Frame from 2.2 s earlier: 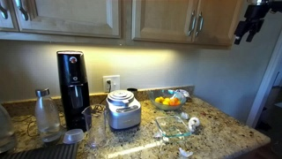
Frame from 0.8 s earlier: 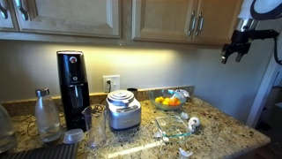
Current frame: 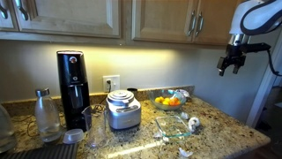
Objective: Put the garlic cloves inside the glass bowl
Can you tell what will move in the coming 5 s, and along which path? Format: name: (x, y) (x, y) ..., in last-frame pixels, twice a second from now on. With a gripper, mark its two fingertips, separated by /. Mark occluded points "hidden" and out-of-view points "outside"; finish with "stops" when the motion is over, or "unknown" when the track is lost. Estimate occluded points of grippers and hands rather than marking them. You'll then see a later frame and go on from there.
white garlic bulb: (194, 122) (194, 122) (194, 122) (194, 122) (194, 122) (194, 122) (194, 122) (194, 122) (194, 121) (194, 119) (192, 111)
gripper: (234, 73)/(221, 76) (228, 81)/(216, 83) (219, 95)/(207, 97) (217, 101)/(205, 102) (211, 106)/(198, 106) (206, 114)/(193, 113) (203, 118)/(190, 116) (201, 121)/(188, 119) (200, 123)/(190, 121) (197, 121)/(190, 120) (196, 111)/(188, 110)

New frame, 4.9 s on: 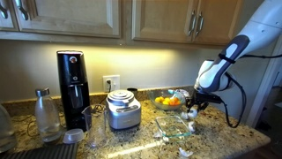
white garlic bulb: (193, 114) (188, 106) (179, 113) (176, 125) (174, 128) stops
gripper: (196, 114)/(189, 113) (191, 106)/(184, 104) (180, 113)/(173, 112) (178, 124)/(171, 124) (178, 124)/(169, 125) (186, 113)/(174, 114) (198, 111)/(184, 111) (203, 121)/(188, 119) (202, 126)/(188, 124) (199, 128)/(188, 126) (194, 128)/(190, 127)

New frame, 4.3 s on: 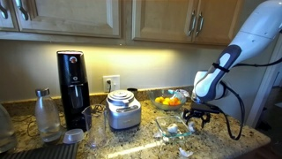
partial garlic bulb: (192, 127) (193, 128) (194, 129) (195, 130) (195, 130) (196, 130) (196, 130) (197, 131) (197, 130) (194, 121) (189, 117)
gripper: (202, 127)/(187, 125) (196, 129)/(189, 127) (189, 124)/(189, 123) (191, 116)/(187, 115) (200, 119)/(191, 120) (204, 122)/(195, 126) (202, 126)/(194, 131) (200, 129)/(194, 133) (197, 130)/(194, 132) (195, 121)/(192, 123) (190, 112)/(186, 114)

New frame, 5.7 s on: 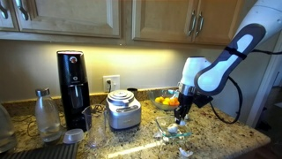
partial garlic bulb: (181, 122) (178, 131) (177, 134) stops
gripper: (181, 121)/(178, 123) (179, 126)/(175, 129) (181, 114)/(173, 119) (188, 107)/(180, 111) (194, 106)/(186, 110) (192, 109)/(184, 113) (190, 110)/(182, 113) (190, 112)/(182, 115) (188, 115)/(183, 117) (186, 115)/(184, 116) (188, 110)/(186, 111)

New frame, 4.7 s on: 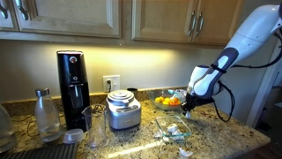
large garlic clove: (188, 114) (183, 111) (178, 111) (172, 124) (168, 133) stops
gripper: (187, 114)/(184, 115) (187, 107)/(184, 108) (176, 109)/(174, 109) (170, 122)/(167, 123) (172, 120)/(166, 124) (179, 109)/(171, 113) (189, 104)/(182, 108) (194, 105)/(187, 110) (194, 113)/(187, 118) (190, 115)/(183, 120) (188, 116)/(180, 121)

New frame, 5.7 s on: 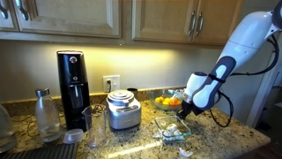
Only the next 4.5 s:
small garlic clove: (180, 120) (181, 119) (182, 117) (184, 110) (179, 115) (174, 121) (173, 126) (173, 129) stops
gripper: (183, 119)/(179, 122) (181, 120)/(180, 120) (183, 117)/(182, 117) (184, 109)/(183, 110) (177, 112)/(175, 113) (173, 121)/(172, 122) (172, 121)/(169, 123) (180, 115)/(173, 119) (191, 107)/(184, 111) unknown

